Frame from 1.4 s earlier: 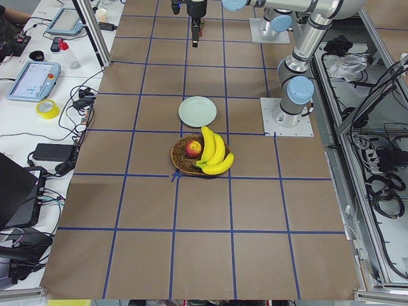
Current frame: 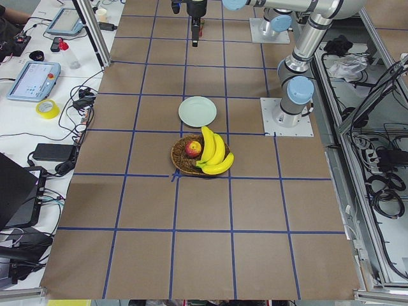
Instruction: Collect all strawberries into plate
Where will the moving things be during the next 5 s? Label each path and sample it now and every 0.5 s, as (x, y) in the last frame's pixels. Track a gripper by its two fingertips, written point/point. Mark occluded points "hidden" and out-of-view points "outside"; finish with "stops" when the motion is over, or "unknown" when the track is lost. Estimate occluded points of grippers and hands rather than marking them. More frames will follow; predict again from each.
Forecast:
red strawberry: (200, 33) (200, 33) (200, 33) (200, 33) (200, 33) (200, 33) (200, 33) (199, 38) (197, 44) (195, 50) (195, 64)
robot's right gripper: outside outside outside (201, 7)/outside (199, 27)/(201, 19) (198, 39)/(199, 32) (200, 40)/(201, 34) (200, 38)/(201, 35) (197, 39)/(198, 37) (195, 52)/(197, 50) (194, 70)/(196, 68)

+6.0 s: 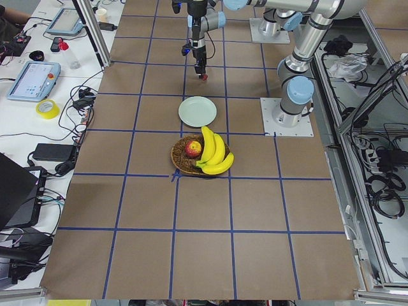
robot's left gripper: (195, 48)/(196, 35) (195, 48)/(196, 35) (195, 48)/(196, 35) (195, 48)/(196, 35) (195, 48)/(196, 36) (191, 52)/(190, 40) (197, 70)/(195, 59) (201, 78)/(199, 67) (202, 81)/(200, 70) (203, 82)/(202, 74) (203, 80)/(202, 76)
robot's right gripper: (202, 78)/(204, 73) (192, 55)/(196, 47) (187, 33)/(191, 26) (192, 28)/(195, 21) (199, 34)/(201, 27) (201, 34)/(202, 31) (198, 35)/(199, 32) (200, 50)/(202, 47) (203, 58)/(204, 56) (202, 61)/(203, 59) (202, 63)/(202, 61)

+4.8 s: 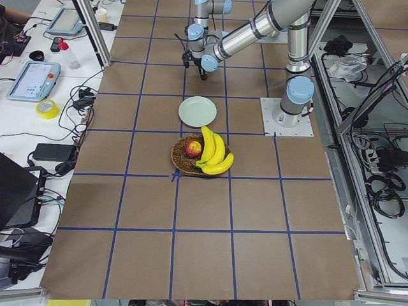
red strawberry: (204, 77) (202, 75) (199, 80) (194, 99) (193, 105) (192, 111) stops
robot's left gripper: (203, 81)/(203, 76) (201, 77)/(200, 73) (196, 80)/(196, 76) (193, 100)/(193, 96) (193, 110)/(194, 106) (190, 103)/(191, 93) (190, 75)/(189, 63) (197, 72)/(194, 61) (203, 76)/(199, 67) (203, 79)/(201, 71) (202, 77)/(202, 74)
robot's right gripper: (202, 63)/(202, 61) (202, 63)/(203, 62) (202, 67)/(203, 66) (202, 74)/(203, 73) (200, 73)/(202, 69) (193, 51)/(196, 47) (192, 33)/(195, 26) (197, 23)/(199, 16) (201, 25)/(202, 19) (202, 28)/(203, 23) (202, 27)/(203, 24)

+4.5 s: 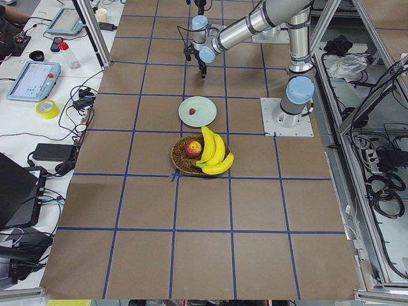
red strawberry: (202, 73) (198, 77) (194, 82) (191, 89) (192, 103) (194, 115) (198, 120) stops
robot's left gripper: (203, 79)/(201, 71) (202, 77)/(202, 74) (194, 80)/(194, 76) (189, 95)/(190, 90) (190, 112)/(192, 107) (191, 116)/(193, 111) (183, 113)/(187, 101) (184, 102)/(186, 89) (189, 82)/(189, 70) (192, 78)/(191, 68) (195, 79)/(194, 69)
robot's right gripper: (202, 28)/(203, 23) (202, 27)/(203, 24) (199, 28)/(200, 25) (197, 41)/(198, 38) (199, 62)/(200, 59) (197, 77)/(199, 74) (197, 75)/(199, 71) (196, 46)/(198, 38) (202, 18)/(202, 9) outside outside

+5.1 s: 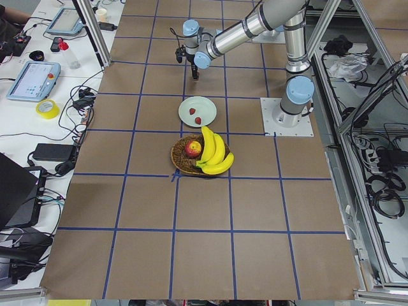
strawberry with green top: (196, 75) (196, 75) (196, 75) (190, 80) (186, 89) (186, 103) (185, 110) (184, 113) stops
robot's left gripper: (195, 79)/(195, 70) (197, 79)/(197, 74) (197, 78)/(197, 74) (192, 77)/(192, 73) (186, 91)/(187, 85) (192, 114)/(193, 108) (191, 112)/(192, 100) (189, 74)/(189, 62) (191, 41)/(192, 30) (186, 46)/(187, 35) (188, 46)/(189, 33)

